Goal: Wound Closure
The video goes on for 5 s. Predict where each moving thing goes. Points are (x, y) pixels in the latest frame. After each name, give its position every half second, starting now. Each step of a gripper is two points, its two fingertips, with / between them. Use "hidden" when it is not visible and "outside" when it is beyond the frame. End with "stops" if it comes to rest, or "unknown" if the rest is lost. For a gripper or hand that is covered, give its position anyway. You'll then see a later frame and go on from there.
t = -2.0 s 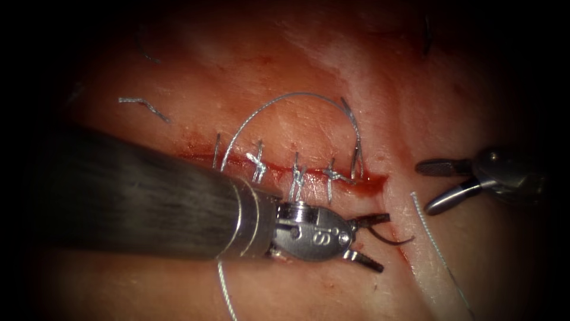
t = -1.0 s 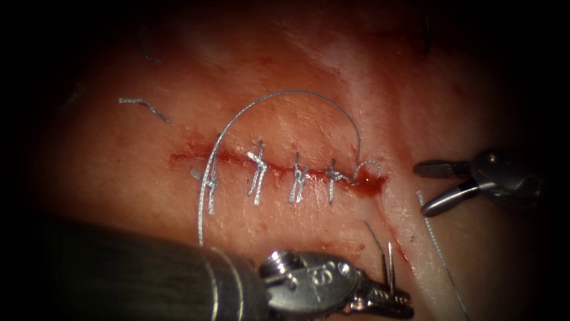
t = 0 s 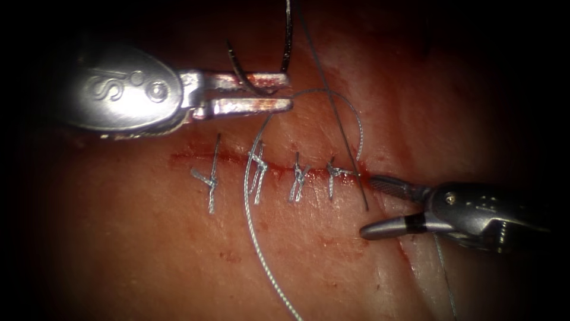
curved suture needle: (266, 59) (256, 60) (259, 69) (224, 52) (224, 56) (235, 64) (243, 71) (243, 73) (239, 73) (234, 73) (234, 75)
light blue suture thread: (312, 165) (312, 165) (322, 175) (332, 182) (334, 183) (334, 183) (334, 161) (366, 145) (371, 135) (367, 126) (366, 122)
left gripper: (289, 79)/(292, 104) (273, 82)/(276, 105) (273, 94)/(277, 115) (235, 73)/(239, 93) (237, 78)/(240, 98) (249, 88)/(252, 108) (257, 98)/(260, 117) (257, 99)/(260, 119) (252, 98)/(255, 118) (247, 98)/(250, 117) (246, 100)/(249, 118)
right gripper: (370, 181)/(361, 233) (368, 203)/(363, 225) (390, 238)/(388, 250) (395, 210)/(390, 272) (387, 190)/(380, 251) (376, 183)/(366, 226) (382, 220)/(378, 236) (412, 281)/(411, 293) (409, 259)/(406, 284) (397, 215)/(390, 257) (384, 194)/(378, 231)

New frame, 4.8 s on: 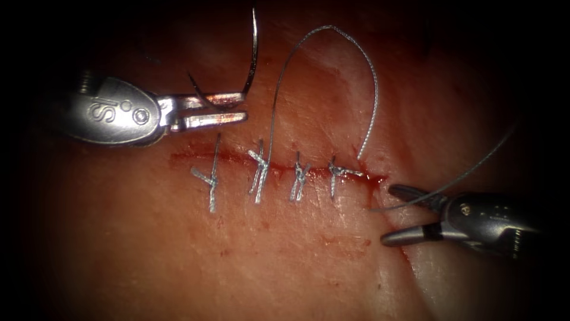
curved suture needle: (232, 73) (238, 78) (240, 81) (240, 81) (240, 81) (240, 82) stops
light blue suture thread: (365, 120) (367, 124) (379, 152) (396, 187) (396, 201) (395, 199) (393, 197) (393, 195) (397, 187) (401, 165) (432, 160)
left gripper: (244, 97)/(247, 116) (249, 104)/(253, 122) (252, 107)/(256, 126) (252, 107)/(256, 125) (252, 107)/(256, 125) (252, 108)/(256, 126) (253, 109)/(256, 128) stops
right gripper: (389, 189)/(381, 240) (377, 202)/(374, 218) (381, 236)/(379, 247) (388, 302)/(387, 313) outside outside outside (428, 235)/(429, 297) (388, 202)/(380, 247) (374, 202)/(371, 210) (406, 238)/(404, 248)

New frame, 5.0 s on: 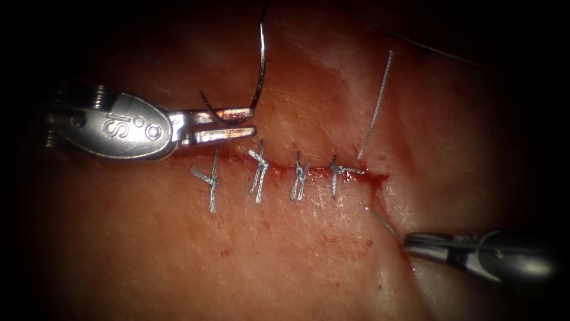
curved suture needle: (240, 86) (241, 87) (241, 88) (242, 89) (245, 91) (245, 92) (245, 92) (245, 93) (248, 93) (251, 89) (254, 85)
light blue suture thread: (432, 160) (432, 174) (432, 174) (431, 175) (427, 177) (427, 177) (427, 175) (427, 165) (426, 162) (425, 170) (424, 182)
left gripper: (253, 113)/(256, 131) (255, 113)/(257, 131) (255, 114)/(257, 132) (255, 115)/(258, 134) (257, 118)/(260, 136) (257, 119)/(260, 137) (256, 119)/(260, 137) (257, 119)/(260, 138) (260, 119)/(263, 138) (258, 101)/(261, 133) (248, 65)/(253, 130)
right gripper: (406, 238)/(404, 248) (407, 267)/(404, 279) (433, 206)/(425, 243) (437, 153)/(424, 196) (409, 111)/(392, 133) (382, 111)/(365, 128) (362, 124)/(358, 128) (370, 99)/(366, 103) (377, 88)/(371, 97) (393, 110)/(384, 133) (423, 175)/(415, 210)

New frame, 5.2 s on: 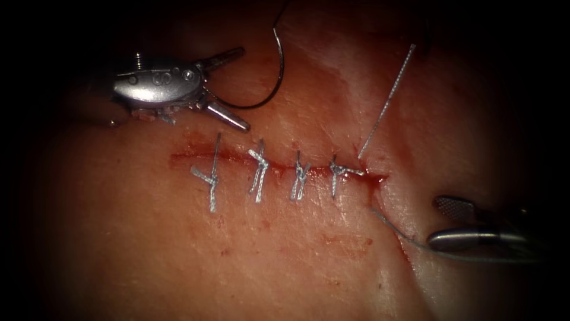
light blue suture thread: (423, 187) (423, 187) (424, 185) (426, 183) (426, 183) (426, 183) (426, 183) (419, 190) (406, 201) (408, 200) (410, 194)
left gripper: (244, 51)/(249, 128) (175, 44)/(200, 109) (217, 68)/(245, 146) (382, 143)/(398, 249) (442, 198)/(455, 290) (454, 204)/(463, 278) (475, 218)/(480, 264) (445, 241)/(445, 251) (380, 247)/(378, 257) (376, 243)/(373, 254) (390, 230)/(388, 242)
right gripper: (436, 202)/(427, 241) (432, 202)/(424, 241) (455, 173)/(442, 209) (492, 130)/(473, 162) (487, 132)/(467, 166) (479, 136)/(458, 171) (478, 137)/(457, 172) (468, 149)/(450, 189) (439, 175)/(428, 227) (393, 187)/(392, 248) (364, 200)/(364, 259)

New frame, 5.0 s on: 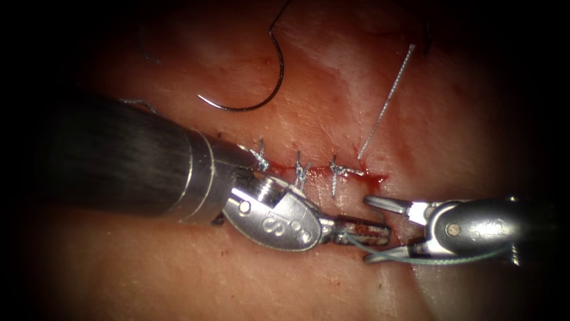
light blue suture thread: (410, 194) (408, 189) (408, 185) (404, 186) (401, 177) (401, 173) (401, 172) (402, 172) (404, 172) (403, 169) (387, 160)
left gripper: (390, 230)/(388, 242) (388, 228)/(387, 238) (385, 217)/(373, 264) (376, 193)/(360, 298) (368, 187)/(369, 312) (368, 191)/(382, 291) (386, 188)/(403, 264) (415, 186)/(432, 254) (433, 184)/(447, 235) (433, 197)/(440, 225) (387, 182)/(388, 196)
right gripper: (364, 200)/(364, 259) (343, 217)/(343, 231) (350, 202)/(349, 211) (346, 203)/(345, 212) (339, 208)/(338, 217) (332, 211)/(332, 220) (326, 212)/(326, 221) (323, 212)/(323, 221) (322, 213)/(322, 221) (321, 213)/(321, 222) (349, 212)/(347, 240)

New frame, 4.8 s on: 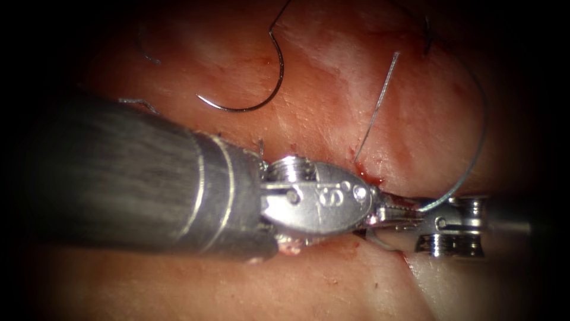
light blue suture thread: (401, 165) (365, 152) (338, 156) (361, 156) (358, 143) (365, 138) (374, 120) (389, 120) (387, 128) (383, 137) (383, 141)
left gripper: (422, 205)/(422, 219) (334, 147)/(337, 161) (322, 121)/(326, 136) (403, 103)/(411, 116) (387, 46)/(392, 58) (367, 61)/(370, 72) (354, 83)/(357, 93) (336, 117)/(339, 129) (322, 152)/(324, 164) (316, 184)/(319, 196) (321, 200)/(323, 212)
right gripper: (322, 213)/(322, 223) (391, 210)/(386, 265) (406, 204)/(405, 215) (297, 162)/(296, 170) (235, 200)/(234, 220) (249, 173)/(248, 236) (307, 121)/(297, 184) (370, 91)/(349, 143) (385, 92)/(362, 143) (388, 99)/(366, 149) (392, 101)/(370, 149)

